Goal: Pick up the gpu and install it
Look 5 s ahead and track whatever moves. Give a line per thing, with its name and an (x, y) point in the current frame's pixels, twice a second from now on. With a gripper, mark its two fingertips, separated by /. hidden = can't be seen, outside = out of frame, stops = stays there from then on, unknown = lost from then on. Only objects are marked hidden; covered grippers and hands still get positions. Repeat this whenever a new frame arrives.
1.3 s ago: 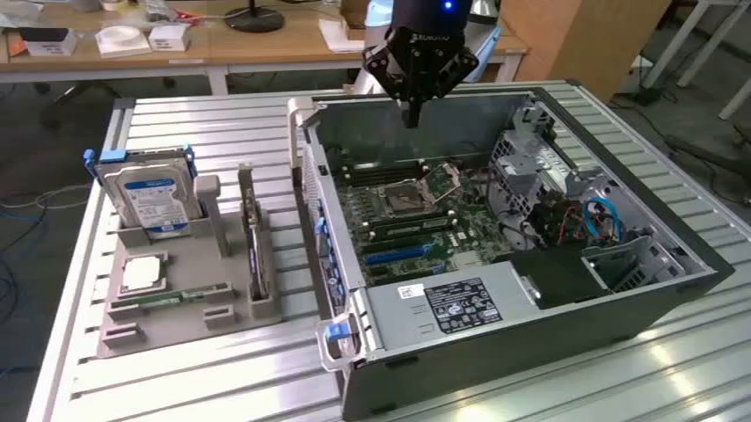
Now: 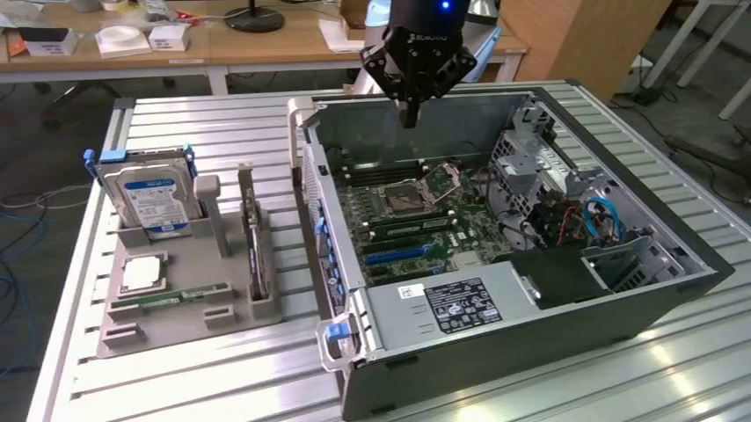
gripper: (407, 124)/(407, 124) (403, 124)/(403, 124) (397, 125)/(397, 125) (391, 125)/(391, 125) (382, 126)/(381, 126) (372, 127)/(372, 127) (362, 128)/(361, 128) (349, 129)/(349, 129) (336, 130)/(336, 130) (321, 131)/(321, 131) (305, 133)/(304, 133)

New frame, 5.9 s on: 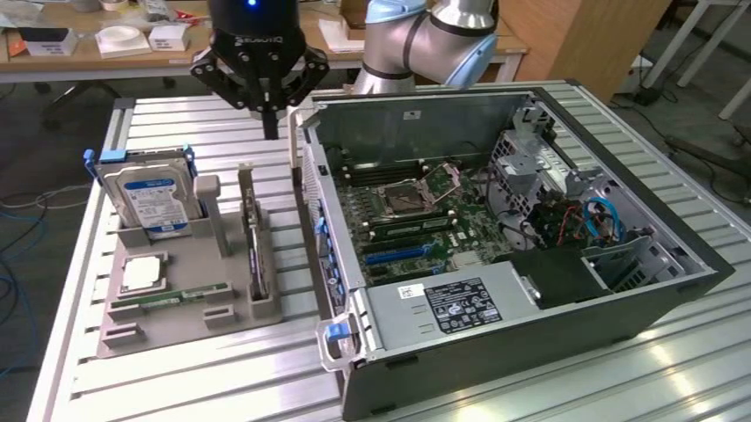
gripper: (274, 136)/(273, 136) (254, 138)/(254, 138) (234, 140)/(234, 140) (220, 141)/(220, 141) (220, 141)/(219, 141) (220, 141)/(219, 141) (227, 141)/(212, 142) (235, 140)/(204, 142) (234, 142)/(203, 145) (234, 143)/(203, 147) (236, 155)/(204, 159)

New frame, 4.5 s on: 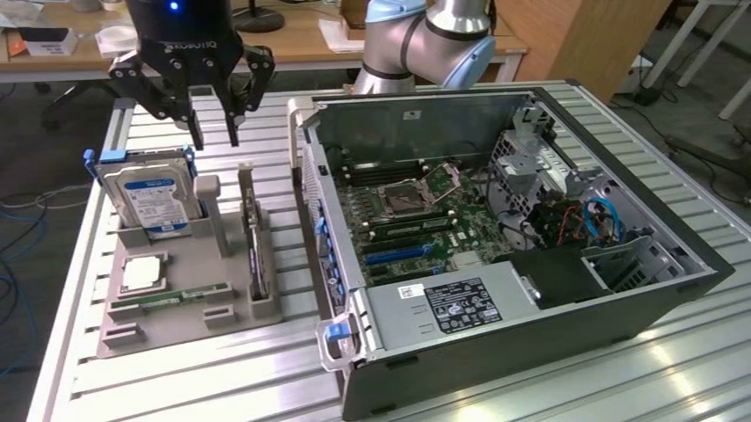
gripper: (234, 143)/(203, 147) (236, 155)/(204, 159) (238, 170)/(207, 175) (240, 179)/(209, 184) (243, 187)/(212, 191) (248, 191)/(218, 196) (250, 198)/(221, 203) (252, 207)/(222, 212) (253, 220)/(224, 225) stops

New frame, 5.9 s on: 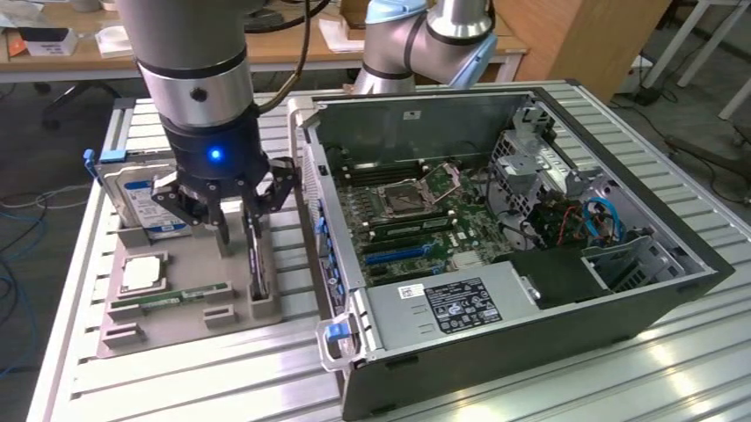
gripper: (258, 233)/(230, 238) (266, 237)/(239, 242) (268, 241)/(241, 246) (269, 245)/(242, 251) (270, 250)/(244, 255) (270, 254)/(245, 259) (271, 258)/(245, 263) (270, 258)/(245, 263) (270, 254)/(245, 259) stops

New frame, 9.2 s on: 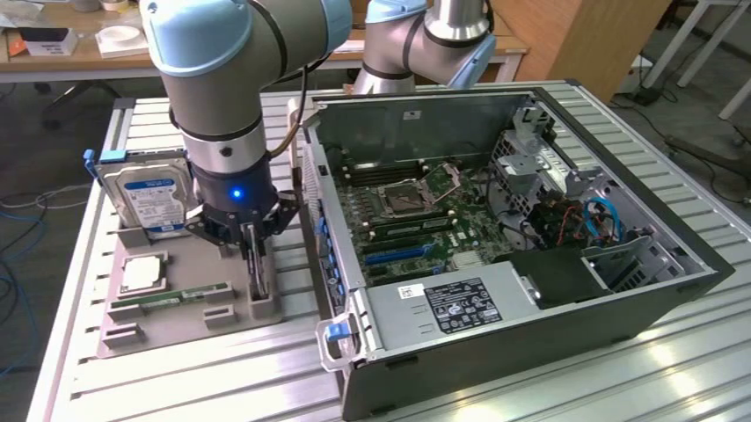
graphics card with metal bracket: (252, 238) (252, 238) (252, 238) (252, 238) (251, 235) (250, 231) (249, 228) (248, 223) (246, 216) (245, 209) (243, 202)
gripper: (262, 251)/(249, 254) (262, 251)/(249, 254) (262, 251)/(249, 254) (262, 251)/(249, 254) (262, 250)/(249, 252) (261, 247)/(248, 250) (261, 243)/(247, 246) (259, 237)/(246, 239) (258, 231)/(244, 233) (257, 224)/(243, 227) (256, 217)/(241, 220)

